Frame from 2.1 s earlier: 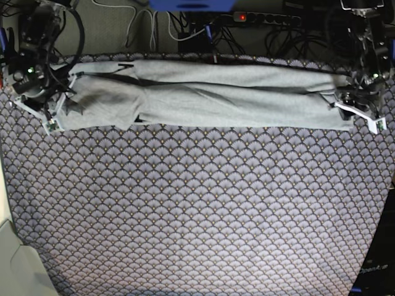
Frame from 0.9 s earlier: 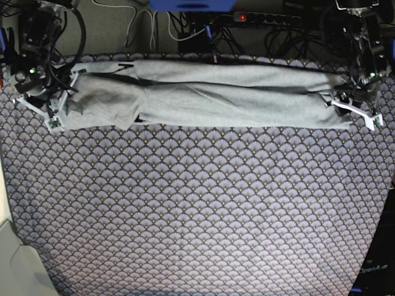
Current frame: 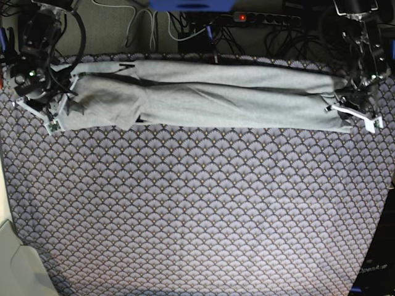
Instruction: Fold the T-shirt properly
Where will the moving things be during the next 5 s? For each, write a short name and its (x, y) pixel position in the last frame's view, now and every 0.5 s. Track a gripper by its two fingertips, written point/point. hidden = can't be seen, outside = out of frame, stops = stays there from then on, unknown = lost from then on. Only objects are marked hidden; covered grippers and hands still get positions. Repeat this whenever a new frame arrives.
grey T-shirt with black lettering: (201, 97) (180, 97) (160, 98) (158, 98) stops
robot's left gripper: (341, 111)/(339, 112) (286, 133)/(284, 134) (195, 128)/(192, 127) (181, 124)/(177, 123) (193, 132)/(164, 124) (260, 114)/(251, 114) (258, 119)/(250, 119) (260, 129)/(251, 129) (294, 137)/(286, 138) (320, 140)/(311, 142) (326, 140)/(316, 142)
robot's right gripper: (69, 96)/(54, 102) (69, 98)/(54, 104) (70, 96)/(55, 102) (70, 96)/(55, 102) (70, 96)/(54, 102) (47, 112)/(26, 118) (59, 113)/(35, 119) (65, 107)/(42, 112) (64, 107)/(42, 109) (62, 107)/(41, 105) (63, 107)/(49, 106)

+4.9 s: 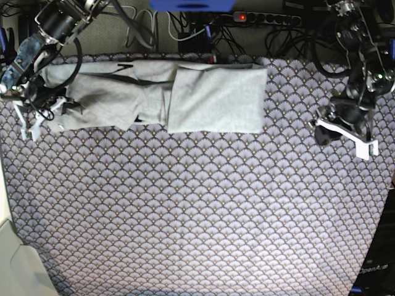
grey T-shirt with black lettering: (156, 97) (150, 96) (158, 97) (178, 99) (195, 101) (198, 101) (199, 99) stops
robot's left gripper: (325, 140)/(316, 142) (326, 140)/(316, 142) (373, 133)/(365, 138) outside outside outside outside outside (386, 104)/(378, 108) (371, 106)/(363, 109) (287, 83)/(287, 83)
robot's right gripper: (64, 107)/(47, 105) (51, 104)/(49, 103) (81, 113)/(78, 113) (137, 118)/(134, 119) (211, 118)/(208, 120) (226, 114)/(223, 116) (242, 107)/(231, 116) (241, 135)/(230, 146) (202, 109)/(199, 113) (152, 102)/(150, 103) (101, 124)/(100, 125)

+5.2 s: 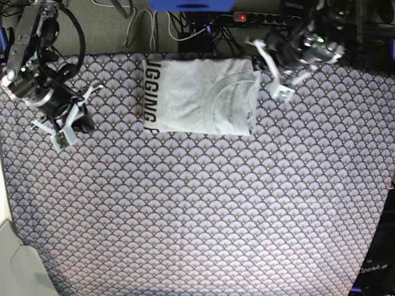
grey T-shirt with black lettering: (200, 97) (198, 102) (197, 108) (195, 113) (186, 123) (183, 125) stops
robot's left gripper: (260, 66)/(260, 66) (242, 73)/(242, 73) (243, 96)/(243, 96) (245, 120)/(245, 120) (213, 157)/(213, 157) (227, 193)/(226, 193) (322, 126)/(322, 126) (334, 104)/(334, 104) (335, 103)/(335, 103) (335, 103)/(335, 103) (337, 91)/(337, 91)
robot's right gripper: (93, 129)/(91, 129) (93, 126)/(91, 127) (93, 121)/(91, 122) (117, 129)/(116, 130) (157, 99)/(156, 100) (125, 99)/(124, 100) (170, 99)/(169, 100) (205, 88)/(204, 89) (196, 94)/(195, 94) (197, 109)/(196, 110) (185, 159)/(184, 160)

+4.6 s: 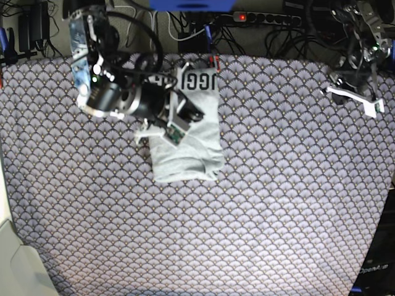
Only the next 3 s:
robot's left gripper: (335, 103)/(335, 103) (337, 86)/(337, 86) (345, 79)/(345, 79) (350, 68)/(350, 68) (315, 33)/(315, 33) outside outside
robot's right gripper: (200, 115)/(199, 117) (180, 161)/(179, 162) (163, 163)/(162, 164) (131, 154)/(129, 155) (60, 57)/(59, 57) (74, 5)/(73, 5) (105, 2)/(104, 2)

